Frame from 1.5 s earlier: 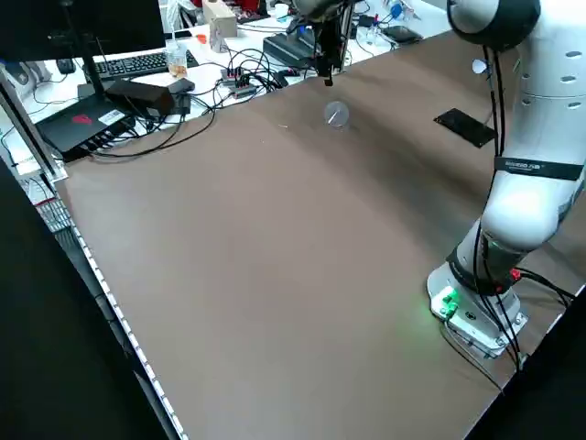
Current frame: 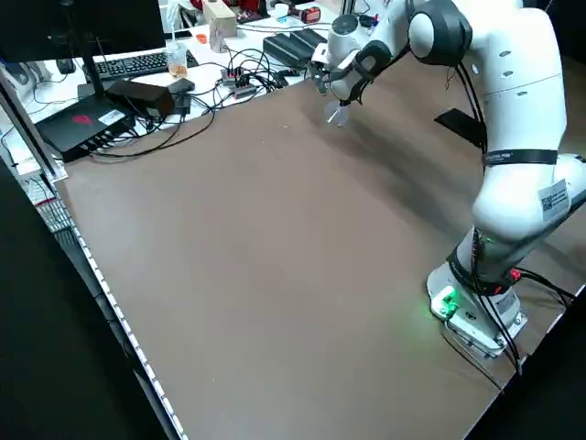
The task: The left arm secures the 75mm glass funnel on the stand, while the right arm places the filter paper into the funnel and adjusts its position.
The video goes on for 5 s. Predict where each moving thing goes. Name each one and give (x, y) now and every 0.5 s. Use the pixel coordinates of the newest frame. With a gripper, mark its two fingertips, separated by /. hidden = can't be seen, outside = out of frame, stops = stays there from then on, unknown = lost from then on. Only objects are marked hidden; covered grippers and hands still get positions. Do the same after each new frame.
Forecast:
clear glass funnel: (337, 115) (338, 115) (340, 115) (340, 113) (345, 99) (352, 82) (362, 70) (377, 68) (388, 66) (391, 64) (393, 63)
left gripper: (335, 105)/(359, 104) (335, 107)/(356, 106) (335, 109)/(354, 109) (336, 106)/(352, 108) (341, 90)/(353, 90) (346, 72)/(356, 69) (357, 59)/(364, 55) (374, 56)/(380, 52) (388, 53)/(393, 49) (392, 51)/(397, 47) (397, 49)/(401, 46)

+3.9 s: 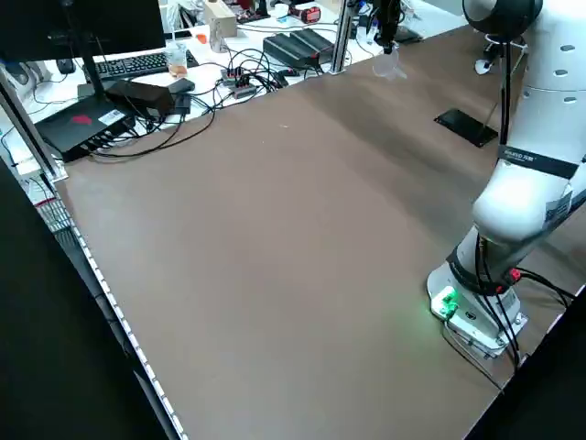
clear glass funnel: (387, 66) (390, 65) (393, 63) (399, 58) (420, 36) (442, 14) (469, 7) (497, 5) (504, 11) (509, 19) (504, 30)
left gripper: (386, 53)/(392, 49) (391, 52)/(396, 48) (396, 50)/(400, 46) (399, 49)/(403, 45) outside outside outside outside outside (503, 9)/(511, 7) (499, 19)/(507, 17)

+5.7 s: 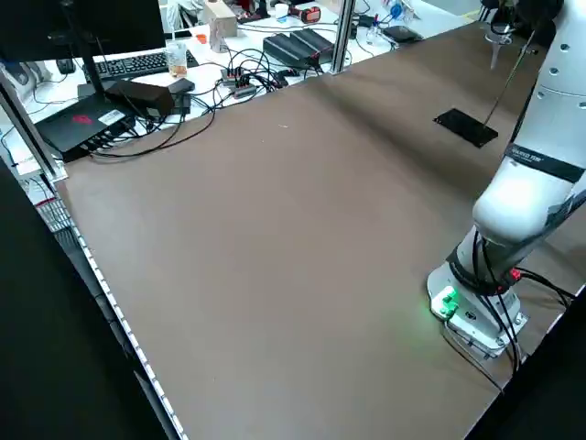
left gripper: (494, 32)/(502, 30) (484, 24)/(509, 34) (452, 28)/(482, 39) (415, 36)/(446, 45) (380, 43)/(413, 50) (357, 45)/(389, 52) (337, 47)/(367, 53) (334, 47)/(360, 43) (337, 38)/(362, 32) (339, 28)/(365, 22) (340, 21)/(366, 14)

